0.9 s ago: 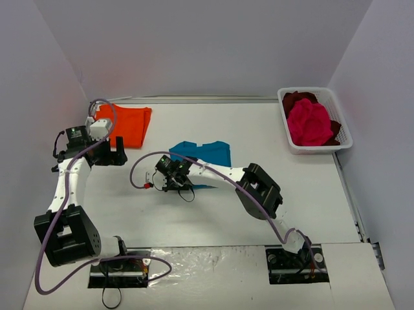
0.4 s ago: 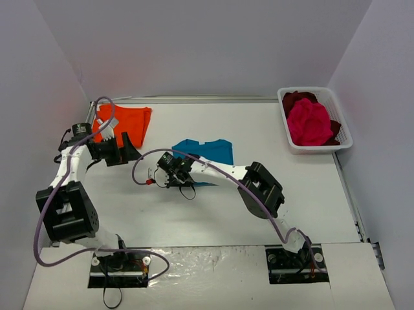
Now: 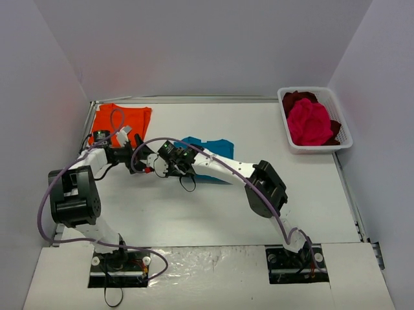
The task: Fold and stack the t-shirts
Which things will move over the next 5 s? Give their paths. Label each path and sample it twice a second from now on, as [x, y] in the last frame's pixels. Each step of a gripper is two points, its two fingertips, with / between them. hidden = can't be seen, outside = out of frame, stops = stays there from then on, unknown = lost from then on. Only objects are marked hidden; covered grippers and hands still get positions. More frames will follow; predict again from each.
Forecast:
teal blue t-shirt: [204, 161] [204, 161] [204, 161] [204, 161] [197, 156] [185, 147] [172, 138] [162, 132] [155, 127] [139, 122] [133, 122]
robot's left gripper: [151, 168]/[160, 157] [167, 172]/[175, 158] [174, 169]/[183, 155] [183, 164]/[187, 158] [186, 158]/[187, 157] [177, 156]/[178, 156] [159, 137]/[161, 137] [150, 120]/[152, 121] [142, 112]/[144, 113] [125, 106]/[127, 106] [119, 107]/[121, 108]
robot's right gripper: [184, 171]/[185, 169] [185, 169]/[185, 168] [183, 167]/[183, 165] [184, 169]/[184, 167] [185, 184]/[186, 161] [239, 166]/[248, 144] [241, 182]/[248, 162] [241, 189]/[248, 172] [240, 191]/[247, 175] stops

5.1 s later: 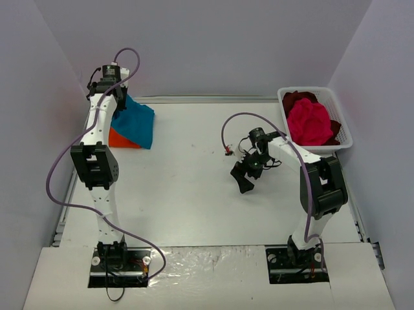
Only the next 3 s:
teal blue t-shirt: [133, 123] [128, 124] [127, 127] [126, 129] stops
robot's left gripper: [117, 109]/[119, 110] [108, 110]/[110, 110] [94, 114]/[108, 116] [79, 118]/[98, 122] [103, 125]/[124, 128] [123, 147]/[145, 155] [117, 152]/[139, 161]
robot's right gripper: [241, 192]/[248, 177] [243, 195]/[250, 180] [243, 195]/[251, 180] [244, 195]/[251, 180] [243, 187]/[250, 172] [264, 123]/[285, 106] [290, 118]/[316, 112]

